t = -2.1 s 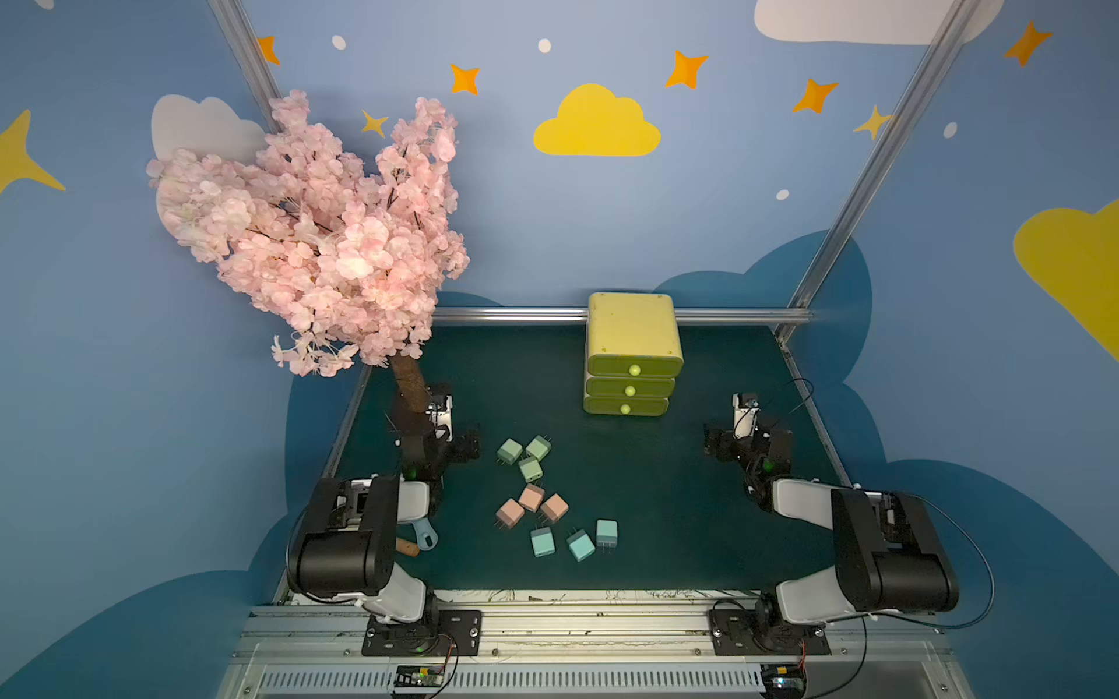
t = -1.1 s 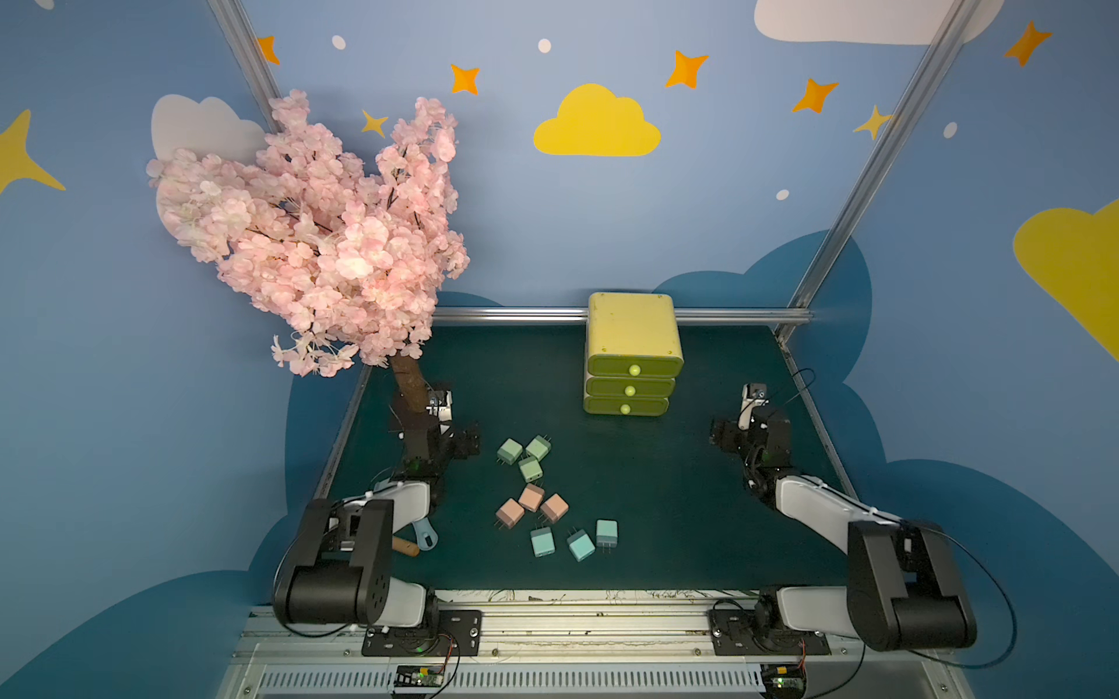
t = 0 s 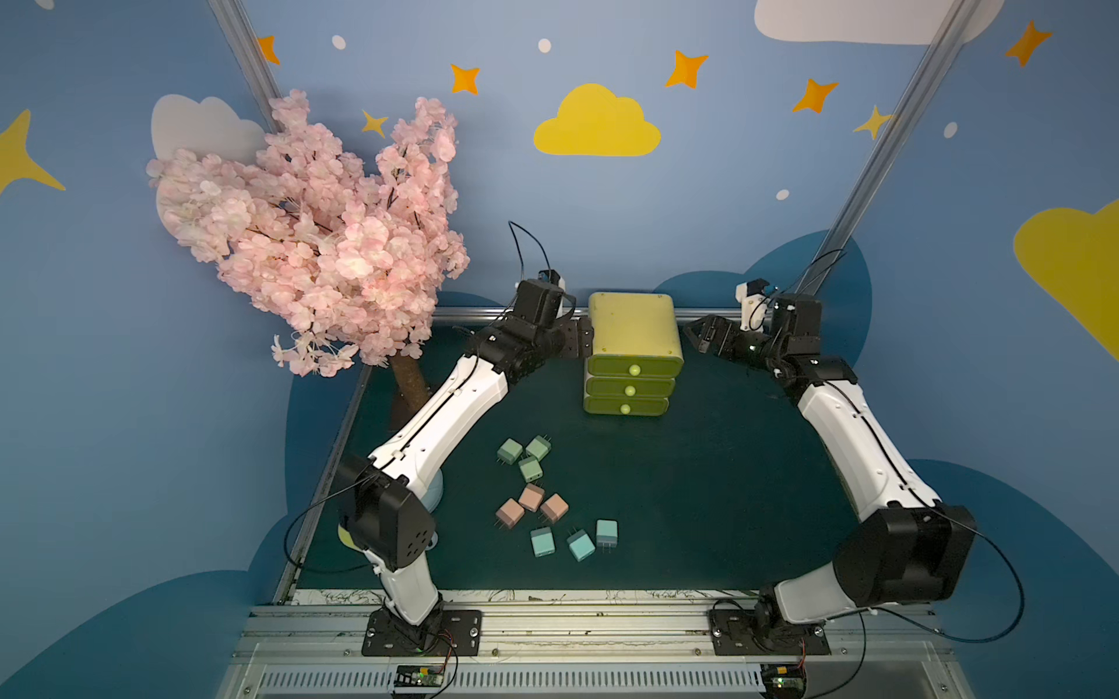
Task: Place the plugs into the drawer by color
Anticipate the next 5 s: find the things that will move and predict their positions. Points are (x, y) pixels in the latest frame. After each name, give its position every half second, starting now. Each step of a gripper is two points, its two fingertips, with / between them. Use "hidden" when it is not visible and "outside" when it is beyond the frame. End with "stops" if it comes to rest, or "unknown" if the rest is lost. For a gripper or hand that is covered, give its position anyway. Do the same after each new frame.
left gripper: (591, 346)/(591, 323) (594, 329)/(593, 311) (603, 343)/(596, 325) (603, 341)/(596, 323) (605, 337)/(597, 319) stops
right gripper: (689, 341)/(694, 323) (666, 336)/(675, 322) (652, 330)/(663, 316) (643, 311)/(656, 301) (643, 331)/(655, 320) (643, 352)/(654, 339) (655, 353)/(665, 341) (656, 356)/(666, 343) (644, 358)/(653, 346) (636, 358)/(643, 349) (635, 358)/(641, 350)

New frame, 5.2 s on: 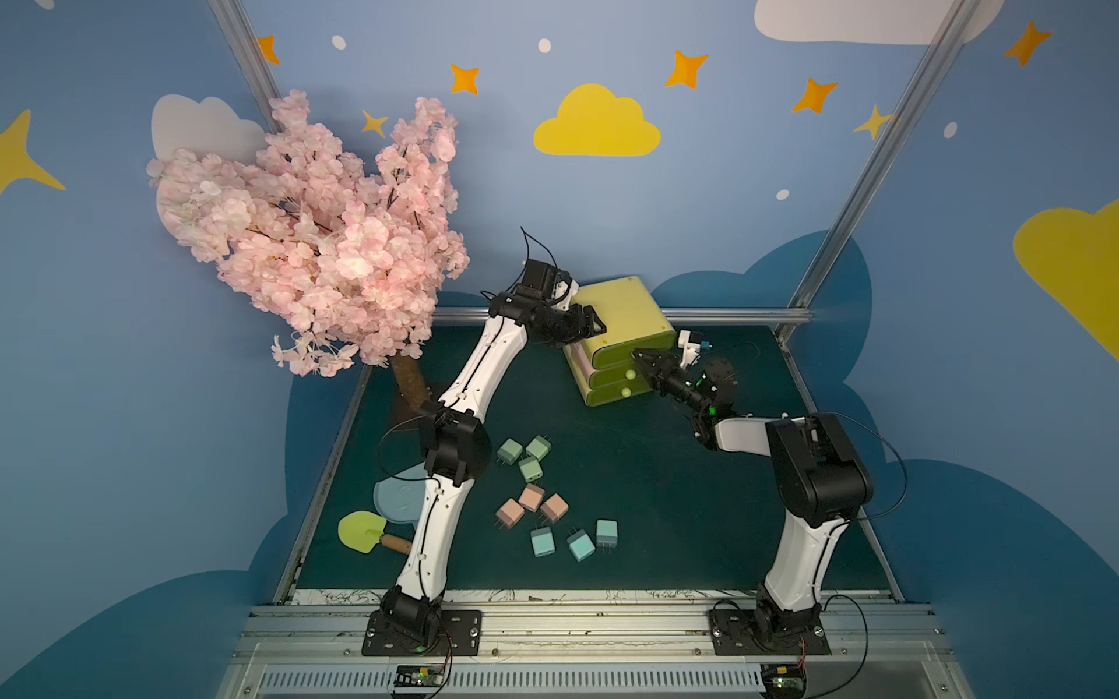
green drawer with knob: (631, 343) (637, 354) (641, 364) (639, 365) (642, 365) (642, 366) (642, 370) stops
left gripper: (605, 330)/(596, 313) (605, 330)/(596, 313) (605, 330)/(596, 313) (605, 330)/(596, 313) (604, 321)/(594, 304) (605, 316)/(596, 300) (613, 324)/(605, 307) (613, 327)/(607, 309) (595, 328)/(591, 309) (582, 326)/(578, 307) (572, 324)/(567, 304)
right gripper: (635, 358)/(640, 351) (642, 376)/(648, 369) (648, 391)/(653, 383) (659, 397)/(667, 385) (683, 352)/(693, 337) (672, 314)/(685, 302) (664, 329)/(677, 317) (655, 351)/(662, 337) (618, 380)/(617, 362) (585, 409)/(589, 392) (554, 438)/(564, 424)

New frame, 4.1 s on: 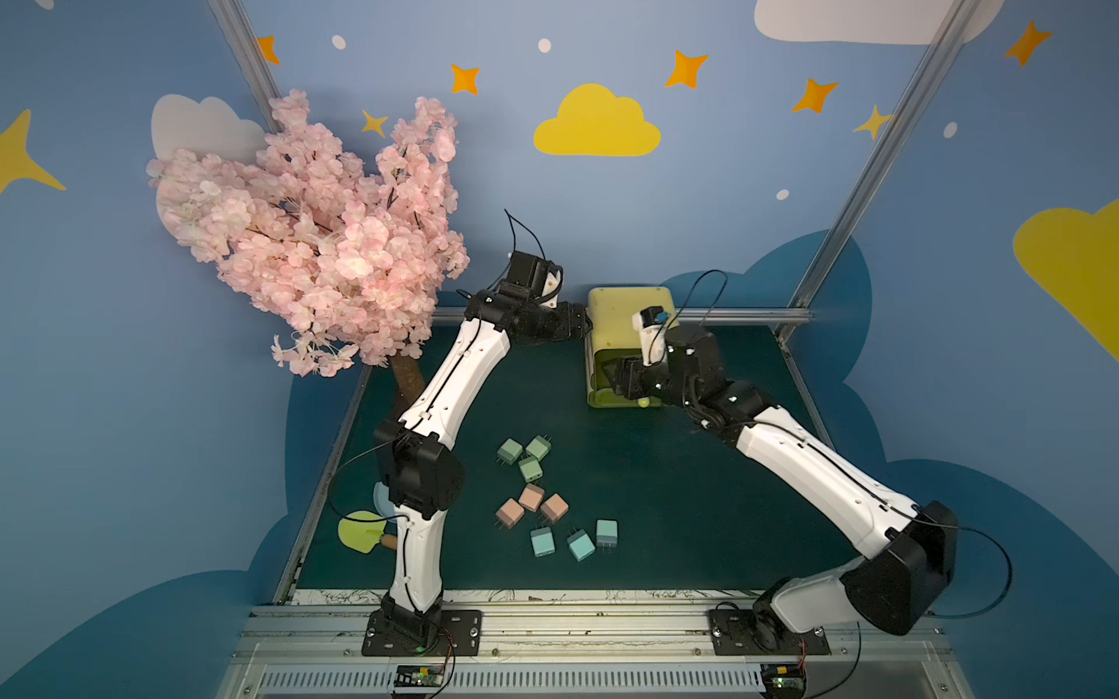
left gripper: (591, 329)/(587, 309) (580, 326)/(576, 307) (569, 323)/(565, 304) (563, 322)/(558, 303) (564, 322)/(559, 304) (565, 322)/(559, 304) (565, 323)/(559, 305) (565, 325)/(560, 306) (565, 318)/(559, 299) (570, 319)/(565, 300) (573, 321)/(568, 302)
right gripper: (610, 386)/(608, 367) (579, 415)/(584, 399) (548, 444)/(559, 430) (533, 462)/(546, 450) (540, 464)/(553, 454) (537, 455)/(549, 446) (535, 456)/(548, 447) (536, 457)/(550, 449) (563, 419)/(568, 402) (602, 378)/(604, 361) (609, 373)/(611, 358)

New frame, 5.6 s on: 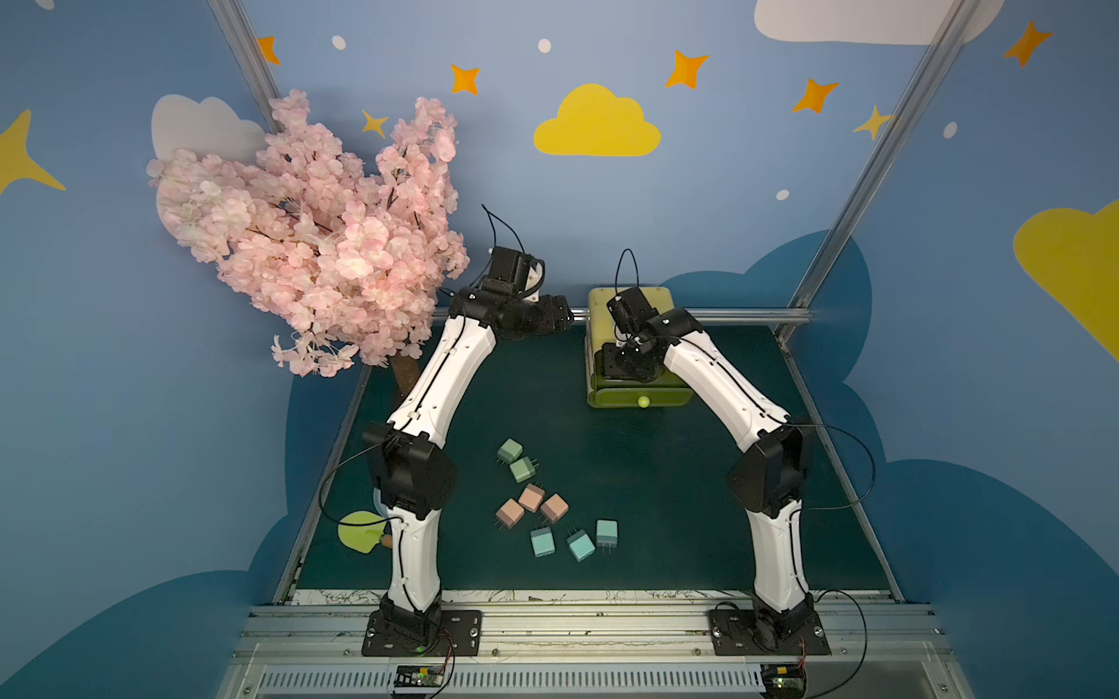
green plug: (510, 451) (510, 451) (510, 451) (510, 451) (510, 451) (510, 451) (510, 451) (511, 451) (518, 447) (546, 409) (642, 370)
left gripper: (572, 322)/(566, 302) (572, 322)/(566, 302) (570, 316)/(564, 297) (567, 313)/(562, 294) (564, 313)/(559, 293) (561, 313)/(556, 292) (561, 313)/(556, 292) (561, 313)/(556, 292) (561, 313)/(556, 292) (561, 311)/(556, 290) (589, 309)/(587, 288)
right gripper: (601, 376)/(605, 358) (600, 374)/(602, 355) (596, 380)/(596, 361) (552, 446)/(544, 430) (521, 463)/(510, 446) (512, 462)/(502, 446) (512, 460)/(504, 446) (513, 459)/(504, 445) (519, 456)/(510, 442) (549, 418)/(542, 402) (642, 381)/(640, 363)

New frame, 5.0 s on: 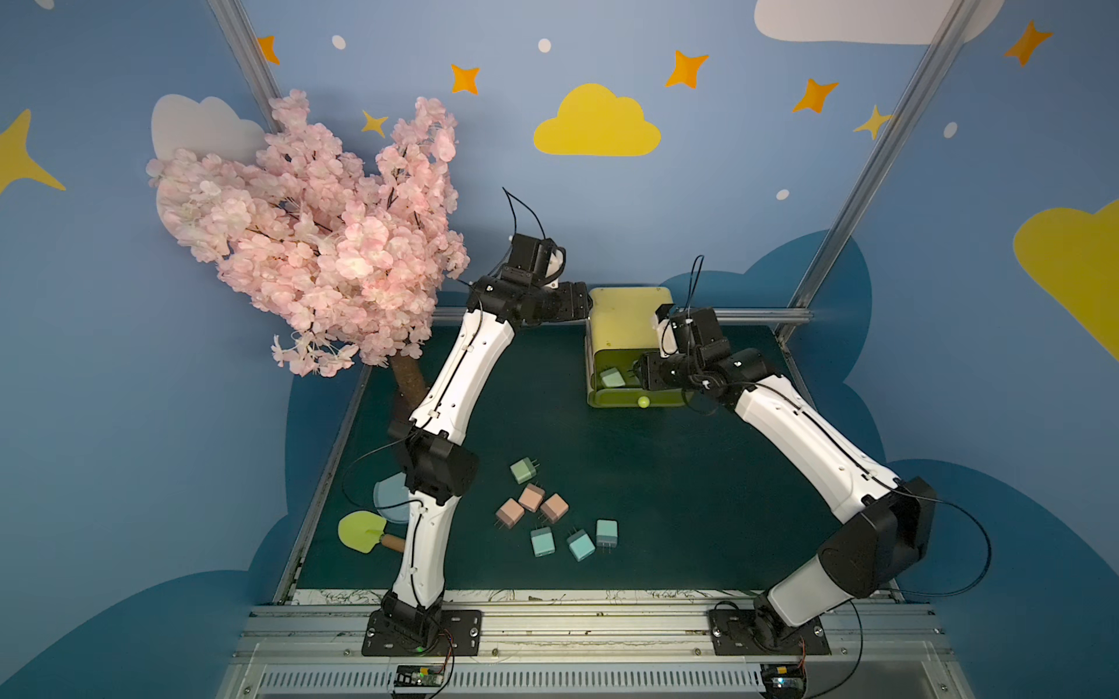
right gripper: (642, 381)/(640, 363) (639, 382)/(638, 367) (637, 384)/(637, 368) (632, 386)/(632, 363) (591, 433)/(583, 413) (540, 469)/(530, 451) (518, 483)/(508, 463) (521, 484)/(512, 466) (523, 480)/(514, 466) (535, 471)/(525, 457) (603, 425)/(595, 410)

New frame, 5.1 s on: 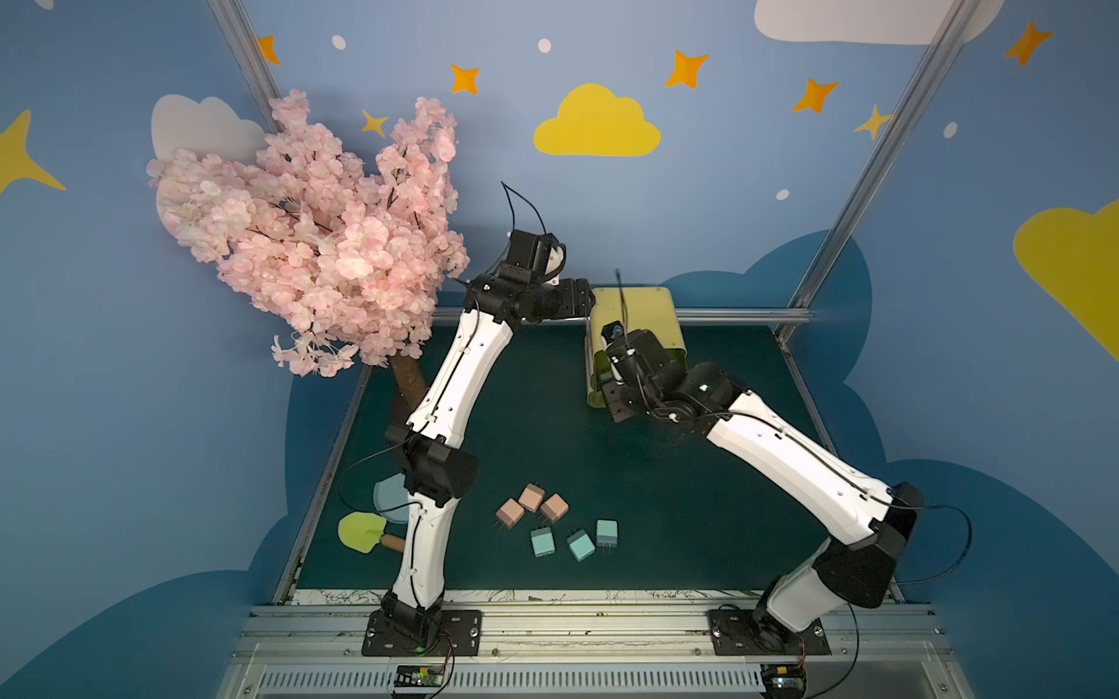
green drawer with knob: (640, 376) (640, 376) (640, 376) (640, 376) (640, 376) (640, 376) (640, 376) (641, 369) (640, 361) (638, 352) (636, 349)
left gripper: (593, 308)/(589, 285) (608, 316)/(603, 297) (612, 320)/(607, 303) (613, 324)/(608, 307) stops
right gripper: (617, 416)/(610, 400) (653, 395)/(649, 379) (657, 389)/(654, 373) (653, 388)/(650, 371) (649, 414)/(645, 395) (645, 450)/(641, 430) (638, 439)/(636, 419) (634, 419)/(632, 400) (629, 406)/(628, 386) (625, 394)/(624, 375) (622, 390)/(622, 370)

